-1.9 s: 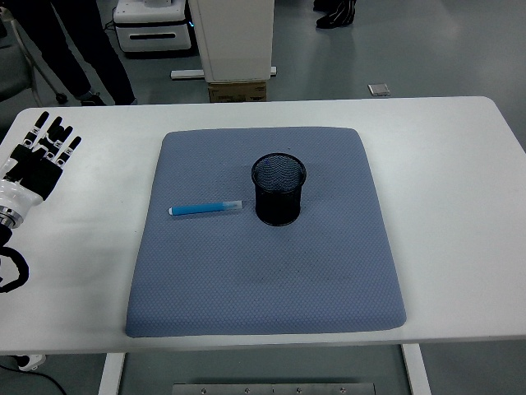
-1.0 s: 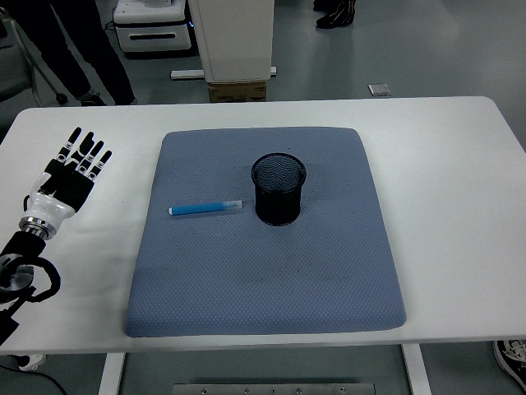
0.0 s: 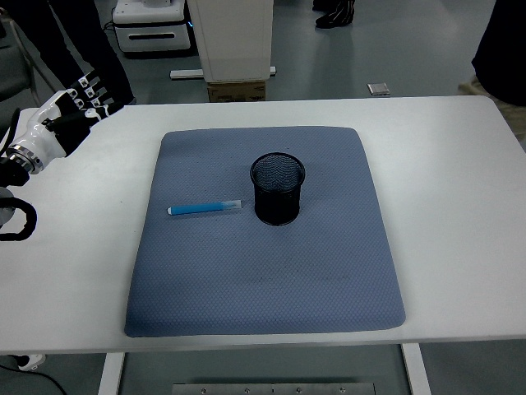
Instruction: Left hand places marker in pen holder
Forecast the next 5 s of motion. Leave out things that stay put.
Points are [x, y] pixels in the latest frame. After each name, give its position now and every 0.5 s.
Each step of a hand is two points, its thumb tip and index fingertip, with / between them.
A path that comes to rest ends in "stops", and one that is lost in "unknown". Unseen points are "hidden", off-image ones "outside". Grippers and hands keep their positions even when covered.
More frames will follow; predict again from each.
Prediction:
black and white robot hand: [122, 105]/[99, 71] [172, 126]/[159, 76] [172, 126]/[164, 73] [167, 164]/[168, 108] [184, 194]/[196, 136] [193, 216]/[216, 158] [201, 225]/[230, 168] [207, 232]/[243, 177] [203, 235]/[243, 181] [202, 238]/[243, 189] [206, 234]/[243, 198]

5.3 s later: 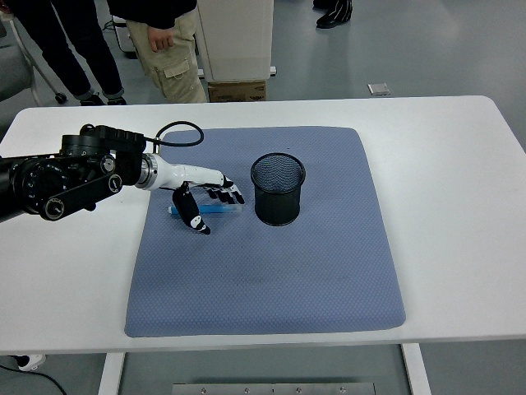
blue marker: [205, 209] [202, 212] [202, 212] [202, 214] [202, 215] [206, 211] [208, 210] [209, 207] [212, 201] [214, 188] [216, 169]
black and white robot hand: [209, 232]/[243, 202] [210, 227]/[237, 211] [209, 224]/[234, 210] [213, 222]/[233, 214] [213, 221]/[231, 215] [214, 220]/[229, 216] [214, 220]/[229, 217] [216, 216]/[230, 215] [217, 210]/[231, 209] [219, 198]/[231, 197] [222, 179]/[234, 177]

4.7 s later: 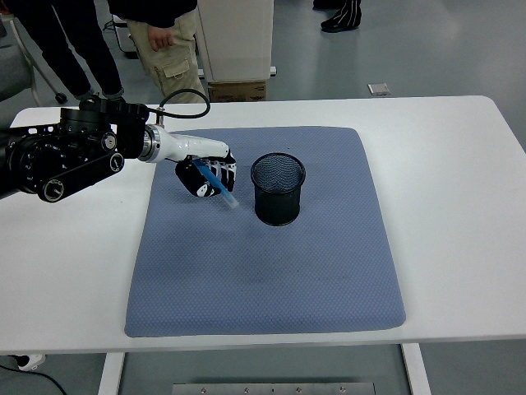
blue marker: [215, 181] [217, 160] [227, 144] [260, 139] [293, 150] [321, 159] [329, 161] [324, 162] [310, 172] [285, 184] [281, 186]
black and white robot hand: [219, 191]/[231, 190] [224, 170]/[235, 169] [233, 153]/[245, 151] [267, 146]/[278, 141] [302, 155]/[312, 149] [329, 161]/[336, 153] [336, 162]/[342, 153] [331, 162]/[336, 154] [323, 161]/[334, 142] [315, 154]/[320, 101] [270, 112]/[260, 52]

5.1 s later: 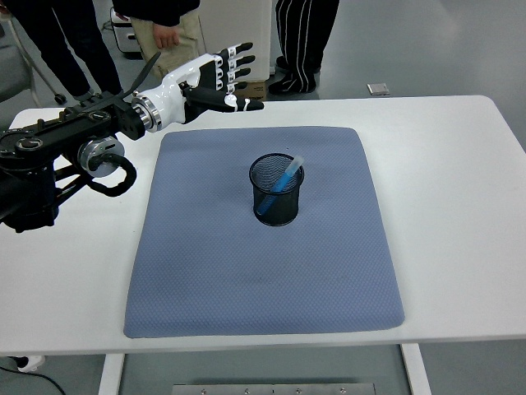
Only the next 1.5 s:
black and white robot hand: [263, 105]/[251, 45] [196, 98]/[176, 55] [134, 98]/[108, 70] [102, 107]/[75, 85]

